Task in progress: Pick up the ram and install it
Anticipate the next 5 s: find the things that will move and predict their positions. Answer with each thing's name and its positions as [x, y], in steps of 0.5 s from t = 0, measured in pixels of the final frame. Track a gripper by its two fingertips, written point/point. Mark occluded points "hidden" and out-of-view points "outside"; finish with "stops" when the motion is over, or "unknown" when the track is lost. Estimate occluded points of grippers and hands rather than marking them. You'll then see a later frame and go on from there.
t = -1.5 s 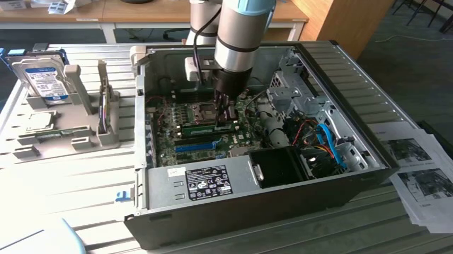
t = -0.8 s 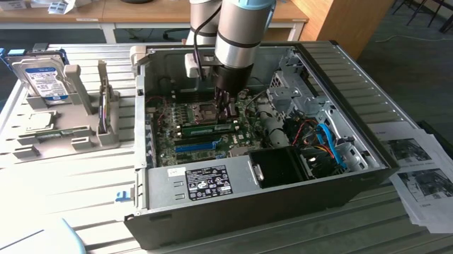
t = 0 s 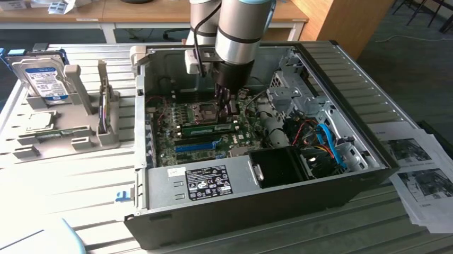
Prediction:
black robot gripper: [216, 121]/[217, 121] [216, 119]/[218, 120] [217, 117]/[218, 118] [217, 115]/[218, 116] [217, 114]/[219, 114] [217, 112]/[219, 112] [218, 109]/[219, 110] [218, 107]/[219, 108] [218, 104]/[219, 105] [219, 102]/[220, 103] [219, 100]/[220, 101]

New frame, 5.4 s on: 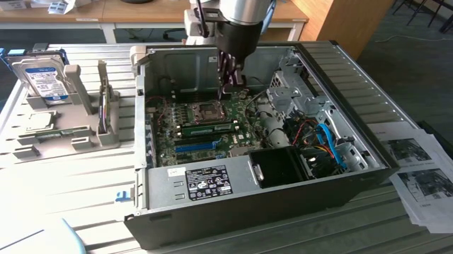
black robot gripper: [219, 98]/[220, 99] [219, 96]/[220, 97] [219, 95]/[221, 96] [219, 94]/[221, 94] [219, 93]/[221, 94] [219, 93]/[221, 94] [219, 93]/[221, 94] [219, 93]/[221, 94] [223, 93]/[224, 94] [228, 93]/[229, 94] [232, 92]/[234, 93]

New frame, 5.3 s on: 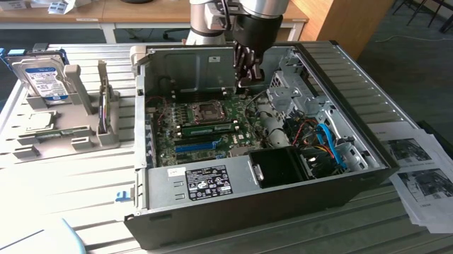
black robot gripper: [235, 92]/[236, 93] [237, 92]/[239, 93] [237, 92]/[239, 93] [237, 95]/[238, 95] [236, 97]/[238, 98] [236, 99]/[237, 100] [235, 101]/[237, 102] [235, 103]/[236, 104] [235, 105]/[236, 106] stops

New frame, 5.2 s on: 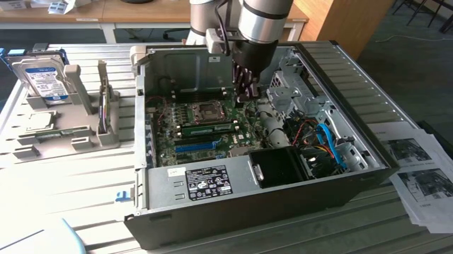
black robot gripper: [234, 109]/[236, 109] [234, 111]/[235, 111] [234, 112]/[235, 113] [233, 115]/[235, 115] [233, 116]/[234, 117] [232, 117]/[234, 118] [232, 118]/[233, 119] [232, 119]/[233, 120] stops

